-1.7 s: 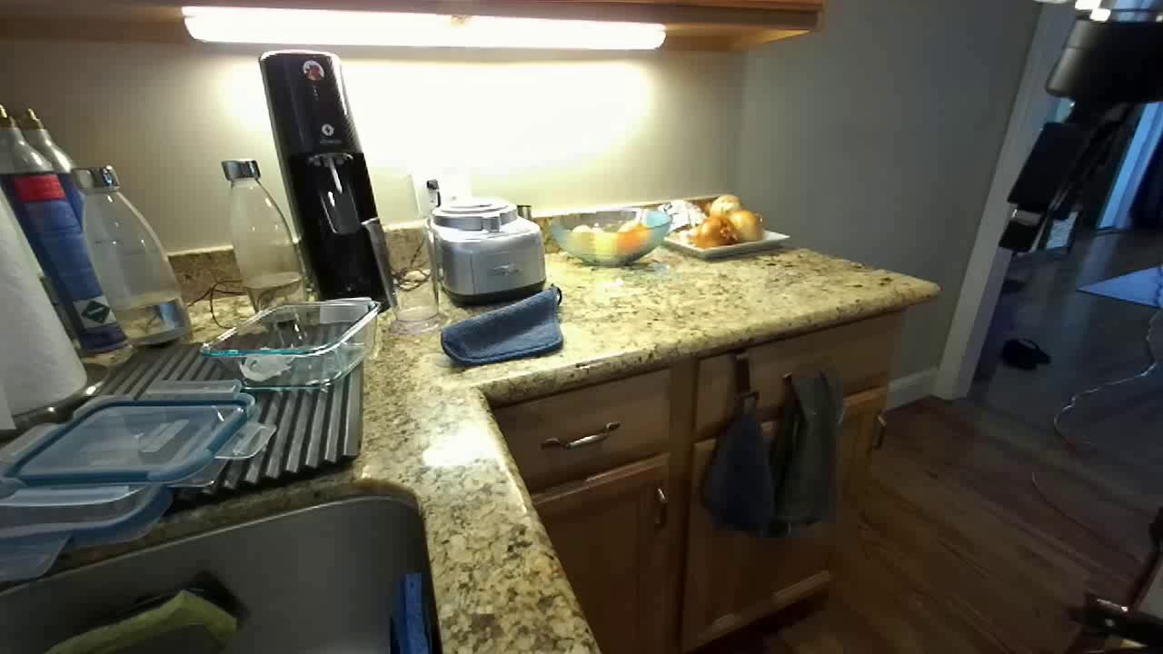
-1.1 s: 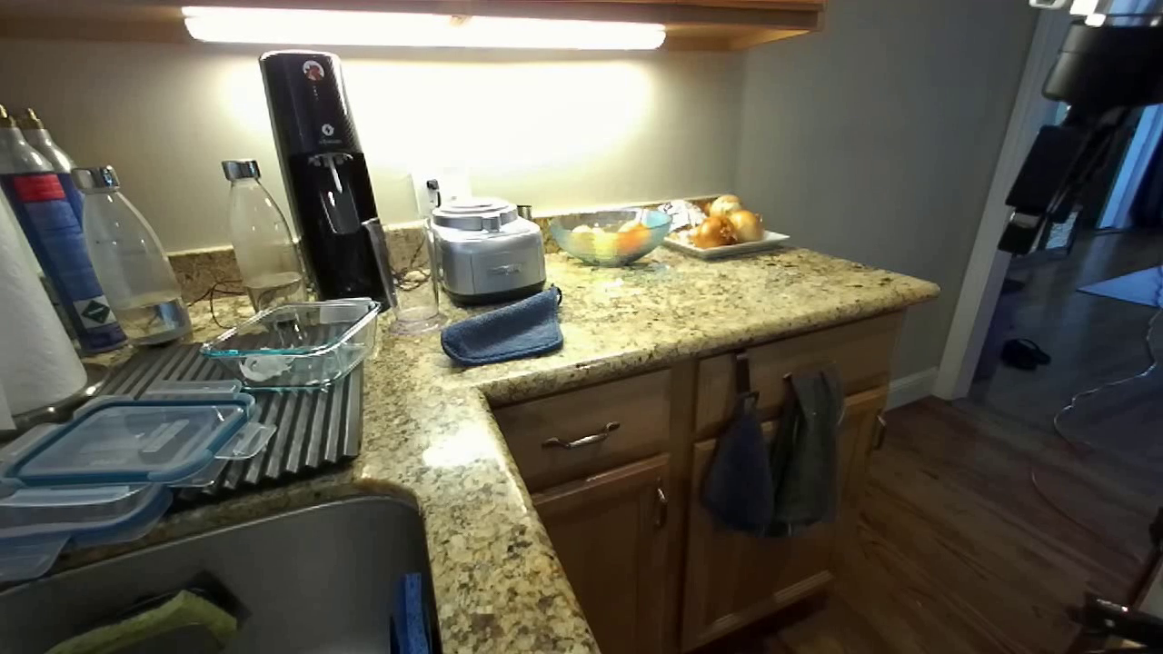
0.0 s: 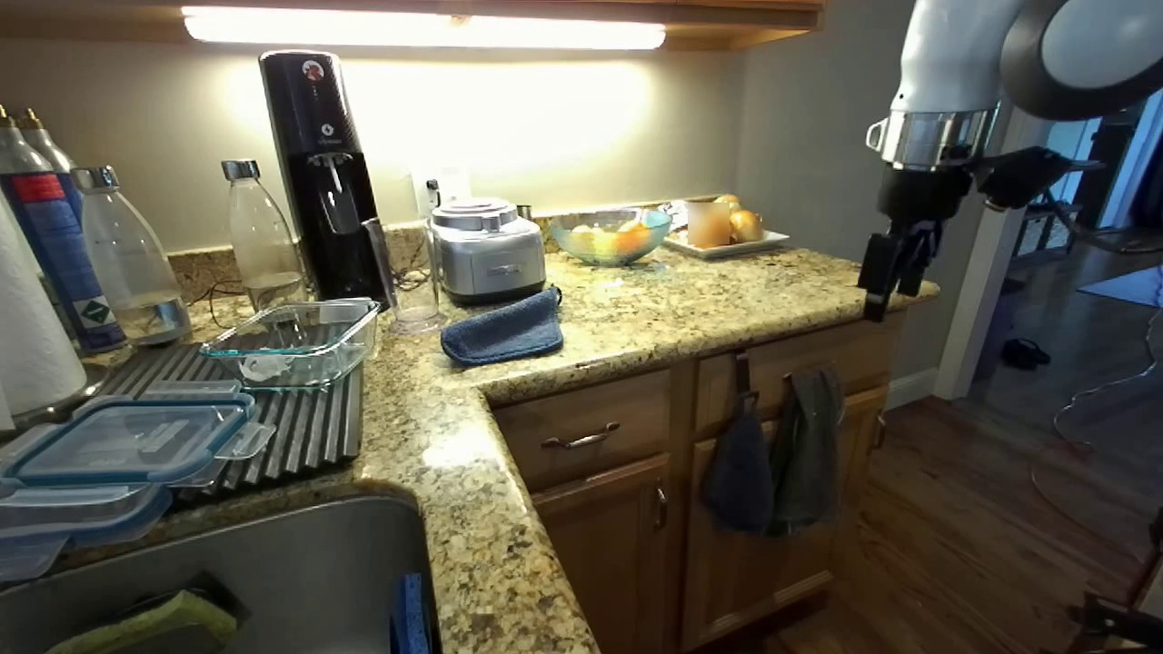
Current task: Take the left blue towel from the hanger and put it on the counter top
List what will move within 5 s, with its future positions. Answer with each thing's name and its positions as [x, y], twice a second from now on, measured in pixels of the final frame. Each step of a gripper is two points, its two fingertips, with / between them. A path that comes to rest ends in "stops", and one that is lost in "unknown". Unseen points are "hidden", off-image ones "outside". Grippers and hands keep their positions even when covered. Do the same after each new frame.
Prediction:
gripper: [905, 292]/[874, 316] [877, 319]/[846, 342] [864, 322]/[833, 345] [843, 364]/[811, 386] [830, 398]/[800, 419] [821, 413]/[791, 433] [813, 423]/[783, 443] [799, 444]/[770, 463] [784, 438]/[758, 457] [767, 426]/[741, 443] [762, 437]/[740, 453]

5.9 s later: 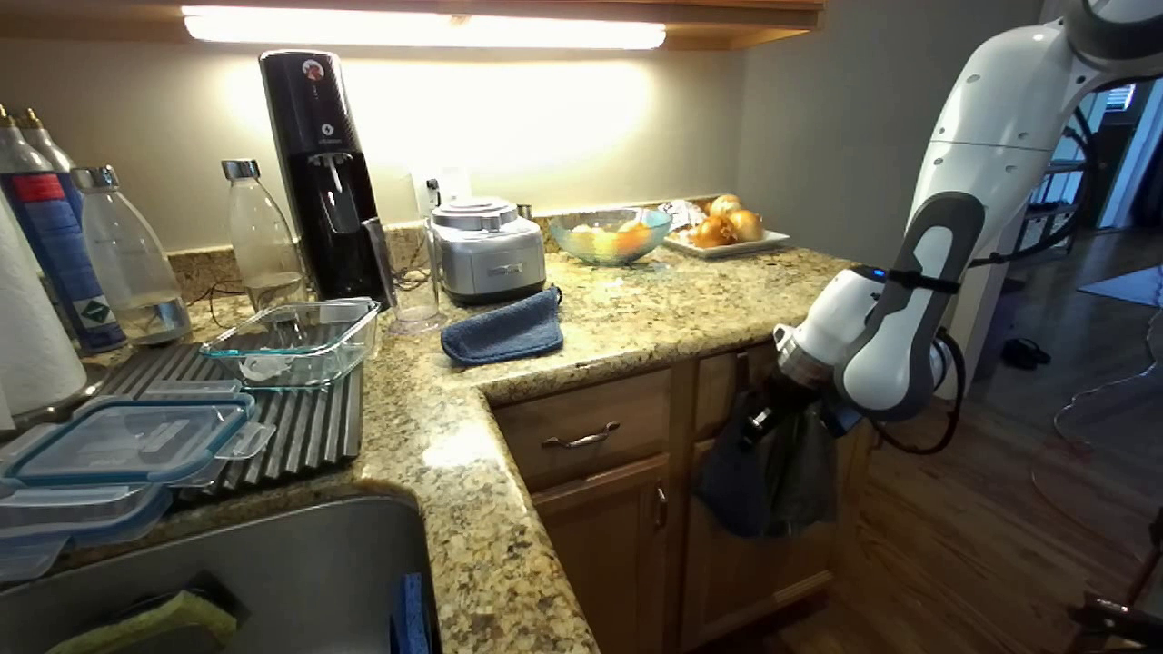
blue towel with loop: [734, 474] [741, 471] [748, 468] [753, 464] [773, 460] [791, 438] [795, 391] [781, 345] [750, 297] [734, 283] [735, 299]
gripper: [747, 446]/[744, 448] [740, 424]/[737, 427] [756, 426]/[753, 428] [766, 428]/[763, 431] [780, 419]/[777, 422] [810, 407]/[807, 410] [810, 350]/[807, 353] [792, 304]/[788, 306] [760, 260]/[756, 262] [742, 259]/[739, 261] [748, 266]/[732, 278]

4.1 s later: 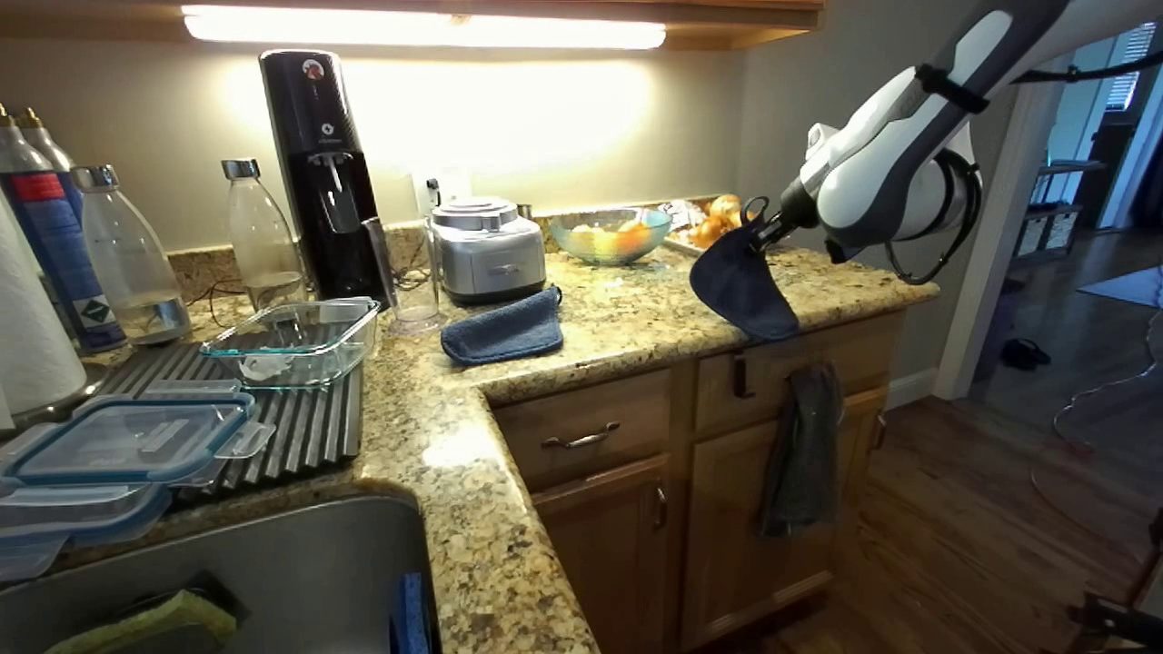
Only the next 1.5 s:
gripper: [753, 251]/[749, 253] [742, 266]/[737, 269] [749, 262]/[729, 277] [759, 250]/[728, 272]

